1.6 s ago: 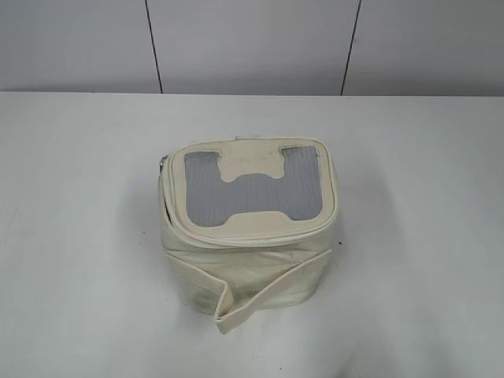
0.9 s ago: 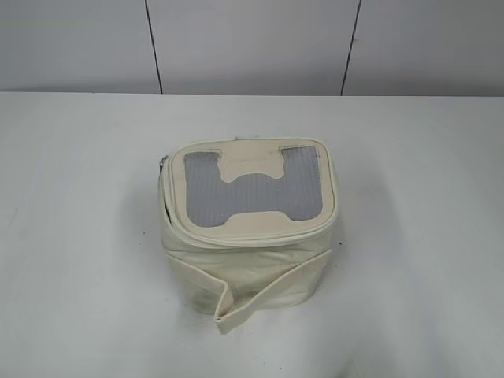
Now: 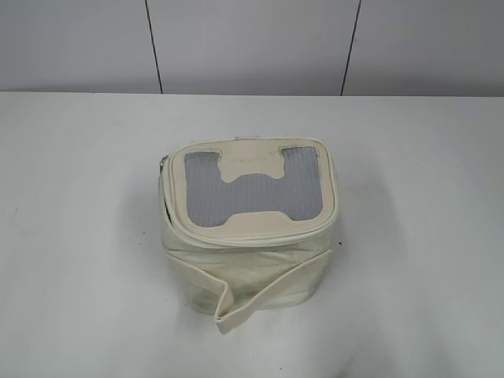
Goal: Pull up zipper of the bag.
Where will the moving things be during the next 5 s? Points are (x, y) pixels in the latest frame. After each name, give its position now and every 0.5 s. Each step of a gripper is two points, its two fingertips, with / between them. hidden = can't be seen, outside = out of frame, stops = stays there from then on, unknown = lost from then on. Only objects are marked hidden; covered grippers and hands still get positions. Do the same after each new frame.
metal zipper pull with ring: (162, 164) (162, 164) (162, 164) (162, 164) (162, 164) (162, 164) (162, 164) (162, 164) (162, 164) (156, 171) (153, 175)
robot's left gripper: outside outside outside outside (12, 168)/(28, 164) (58, 147)/(70, 141) (105, 178)/(118, 178) stops
robot's right gripper: outside outside outside outside (444, 65)/(474, 45) (312, 65)/(327, 48) (206, 101)/(218, 84) (196, 139)/(208, 123) (191, 144)/(203, 129) (197, 167)/(209, 152) (200, 166)/(202, 162)

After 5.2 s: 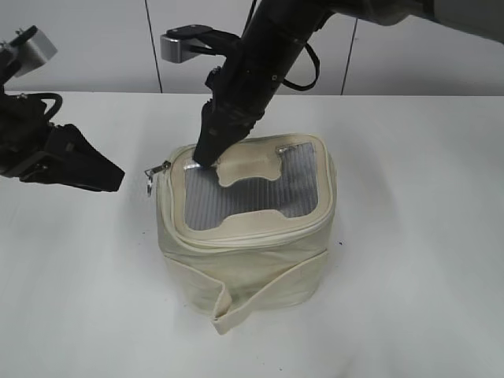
metal zipper pull with ring: (154, 175) (155, 174) (156, 174) (157, 175) (155, 177) (148, 176) (146, 176) (143, 190) (136, 211) (132, 232) (175, 235)
robot's left gripper: (105, 179)/(119, 180) (99, 174)/(119, 178) (145, 183)/(165, 189) (160, 181)/(172, 183) (161, 183)/(162, 183) (156, 181)/(158, 182) (152, 173)/(162, 177) (150, 178)/(151, 178) (141, 200)/(141, 200) (137, 233)/(137, 233) (190, 277)/(191, 277)

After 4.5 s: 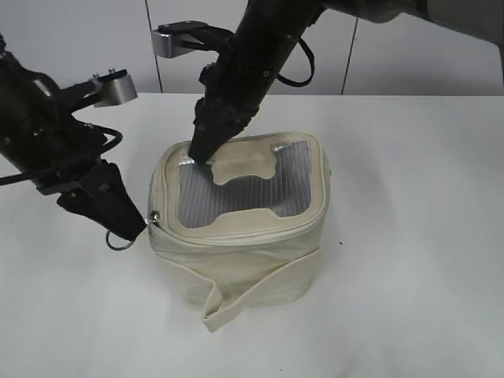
cream fabric bag with mesh lid: (239, 220) (245, 219) (251, 217) (257, 215) (252, 216) (232, 220) (237, 219) (232, 218) (226, 217) (225, 218) (232, 220)
metal zipper pull with ring: (130, 232) (174, 235) (218, 238) (261, 241) (227, 245) (183, 241) (204, 245) (180, 239) (150, 234) (158, 241) (194, 249)
robot's left gripper: (136, 231)/(136, 231) (187, 276)/(187, 277) (258, 267)/(258, 268) (284, 249)/(284, 249) (251, 253)/(251, 253) (192, 234)/(193, 234) (213, 244)/(213, 245) (234, 240)/(235, 240) (165, 230)/(166, 230) (165, 232)/(166, 232) (210, 247)/(211, 247)
robot's right gripper: (198, 158)/(200, 156) (198, 158)/(200, 156) (200, 159)/(202, 157) (202, 159)/(204, 157) (200, 152)/(202, 151) (193, 145)/(196, 143) stops

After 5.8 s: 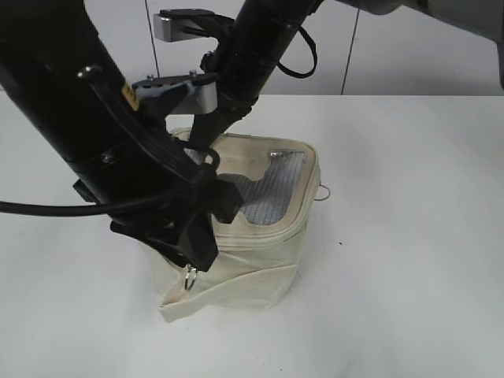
cream fabric bag with mesh lid: (228, 220) (224, 221) (223, 221) (223, 221) (223, 221) (223, 221) (223, 221) (222, 221) (218, 220) (215, 220) (214, 220)
robot's left gripper: (194, 256)/(213, 260) (160, 152)/(185, 161) (126, 102)/(155, 110) (160, 109)/(184, 122) (215, 89)/(235, 103) (260, 118)/(274, 133) (277, 138)/(291, 151) (285, 153)/(291, 159) (282, 154)/(284, 156) (273, 146)/(274, 148) (273, 146)/(274, 148)
robot's right gripper: (196, 144)/(197, 143) (185, 140)/(201, 134) (214, 103)/(240, 91) (289, 80)/(315, 72) (339, 145)/(366, 136) (377, 166)/(404, 157) (405, 175)/(436, 168) (402, 176)/(433, 169) (394, 167)/(425, 161) (346, 201)/(370, 191) (316, 198)/(336, 183)

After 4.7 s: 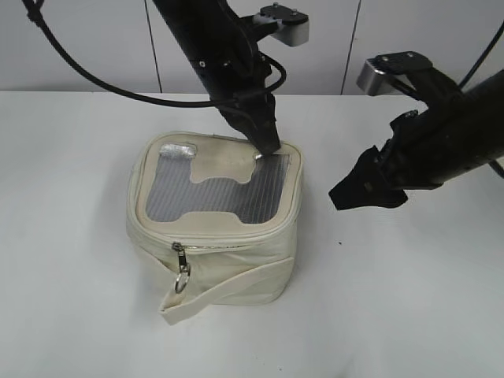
metal zipper pull with ring: hidden hidden hidden hidden (310, 197) (290, 238) (278, 261) (279, 258) stops
robot's right gripper: (334, 203)/(356, 190) (306, 210)/(324, 195) (291, 204)/(305, 190) (293, 199)/(294, 199) (315, 216)/(315, 216) (317, 254)/(318, 254) (245, 318)/(245, 317) (269, 289)/(269, 289) (353, 262)/(358, 255) (297, 277)/(315, 251) (277, 266)/(295, 245)

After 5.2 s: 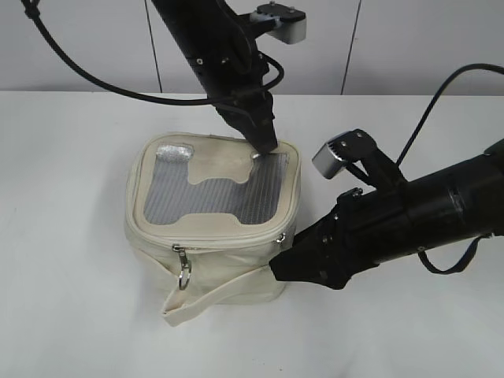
cream fabric bag with mesh lid: (213, 220) (203, 219) (205, 220) (208, 220) (209, 220) (212, 219) (214, 218) (216, 218) (218, 219) stops
metal zipper pull with ring: (184, 267) (159, 259) (177, 265) (186, 267) (180, 264) (181, 263) (168, 261) (158, 263) (172, 266) (185, 265) (195, 265)
metal zipper pull with ring: (280, 254) (260, 261) (280, 257) (287, 258) (258, 258) (221, 259) (174, 260) (163, 263) (179, 267) (197, 266) (211, 265)
robot's left gripper: (271, 145)/(273, 147) (267, 149)/(269, 150) (266, 146)/(268, 148) (267, 144)/(269, 145) (270, 144)/(272, 146) (273, 142)/(275, 143) (277, 144)/(279, 145) (275, 147)/(277, 148) (276, 140)/(281, 142) (242, 91)/(260, 102) (144, 9)/(168, 18)
robot's right gripper: (274, 268)/(292, 248) (266, 273)/(267, 271) (288, 276)/(289, 276) (300, 278)/(300, 277) (256, 297)/(256, 296) (219, 288)/(219, 288) (161, 294)/(162, 293) (142, 291)/(143, 290) (175, 303)/(199, 264) (249, 232)/(280, 209) (373, 167)/(410, 158)

